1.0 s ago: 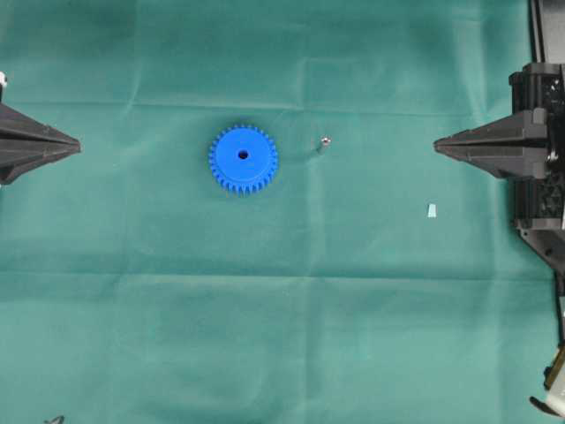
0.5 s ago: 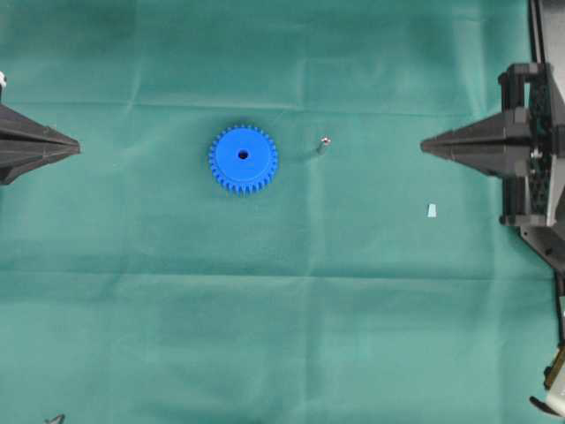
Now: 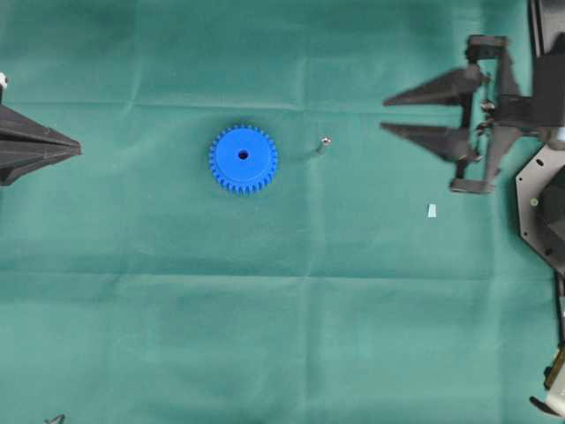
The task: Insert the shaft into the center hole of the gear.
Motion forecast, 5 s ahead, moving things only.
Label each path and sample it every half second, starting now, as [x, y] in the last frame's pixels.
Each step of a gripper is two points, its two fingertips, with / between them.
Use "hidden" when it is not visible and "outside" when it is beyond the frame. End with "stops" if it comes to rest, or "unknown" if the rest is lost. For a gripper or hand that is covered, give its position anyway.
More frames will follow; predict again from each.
small metal shaft: [324, 145] [324, 145] [324, 145] [324, 143] [325, 135] [329, 122] [324, 111] [272, 121] [245, 125] [240, 135] [239, 138]
robot's right gripper: [383, 132]/[388, 89] [335, 148]/[346, 96] [323, 148]/[336, 103] [313, 147]/[325, 111] [316, 135]/[320, 122] [322, 115]/[324, 106] [327, 112]/[330, 102] [262, 122]/[264, 112] [229, 125]/[231, 116] [226, 137]/[229, 128] [225, 138]/[227, 130]

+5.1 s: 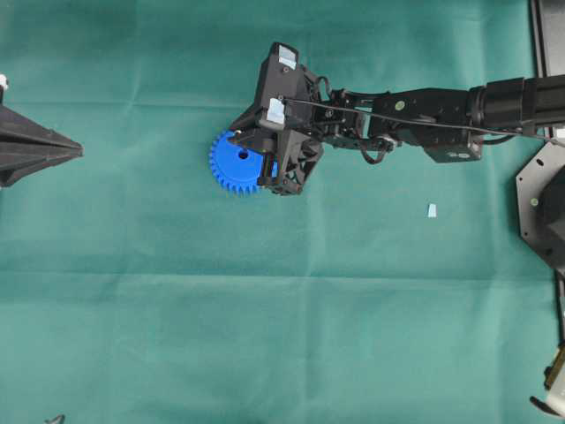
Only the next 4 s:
small metal shaft: [238, 138] [238, 141] [238, 144] [237, 147] [236, 148] [242, 153] stops
robot's right gripper: [224, 138]/[227, 129] [225, 135]/[228, 127] [222, 139]/[225, 130] [223, 147]/[225, 139] [223, 150]/[226, 142] [230, 157]/[233, 149] [231, 158]/[233, 151] [224, 171]/[238, 131] [252, 149]/[265, 99]

